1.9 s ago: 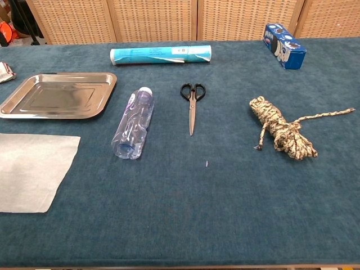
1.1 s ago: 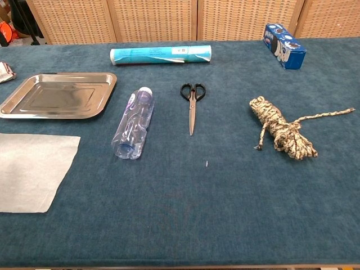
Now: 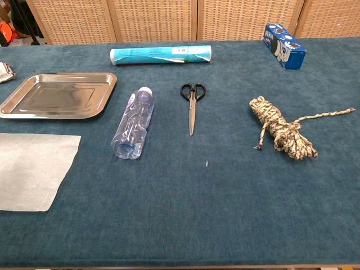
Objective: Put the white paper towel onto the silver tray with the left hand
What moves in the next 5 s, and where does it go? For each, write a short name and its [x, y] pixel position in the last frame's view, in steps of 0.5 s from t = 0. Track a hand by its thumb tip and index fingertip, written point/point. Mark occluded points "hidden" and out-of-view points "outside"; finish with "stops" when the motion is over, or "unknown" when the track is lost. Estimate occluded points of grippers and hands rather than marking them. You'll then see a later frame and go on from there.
white paper towel: [19, 170] [21, 165] [21, 154] [17, 131] [17, 111] [20, 82] [30, 54] [31, 70] [31, 100] [49, 97] [60, 95]
left robot hand: outside outside outside outside outside outside outside outside outside [7, 93]/[8, 89] [24, 96]/[25, 93]

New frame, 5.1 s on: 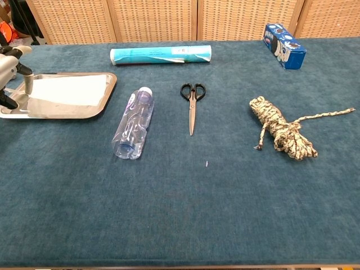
left robot hand: [27, 97]/[28, 93] [24, 103]/[25, 100] [22, 107]/[28, 92] [22, 100]/[27, 83] [16, 87]/[22, 64] outside outside [2, 98]/[10, 81] [10, 96]/[20, 81] [16, 97]/[26, 82] [17, 97]/[25, 82]

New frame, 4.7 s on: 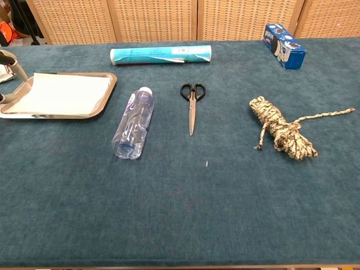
left robot hand: [17, 96]/[26, 81] [16, 97]/[24, 83] [16, 99]/[24, 84] [21, 99]/[29, 87] [28, 101]/[34, 90] [28, 101]/[34, 90] [27, 101]/[32, 91] [26, 106]/[32, 96] [24, 107]/[31, 97] [23, 106]/[30, 97] [24, 109]/[32, 99]

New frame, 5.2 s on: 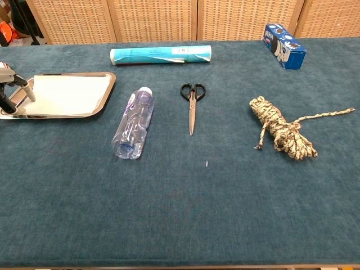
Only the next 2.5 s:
left robot hand: [25, 110]/[34, 101] [21, 106]/[29, 97] [17, 106]/[25, 96] [25, 91]/[32, 81] [35, 93]/[43, 71] [4, 117]/[18, 86]

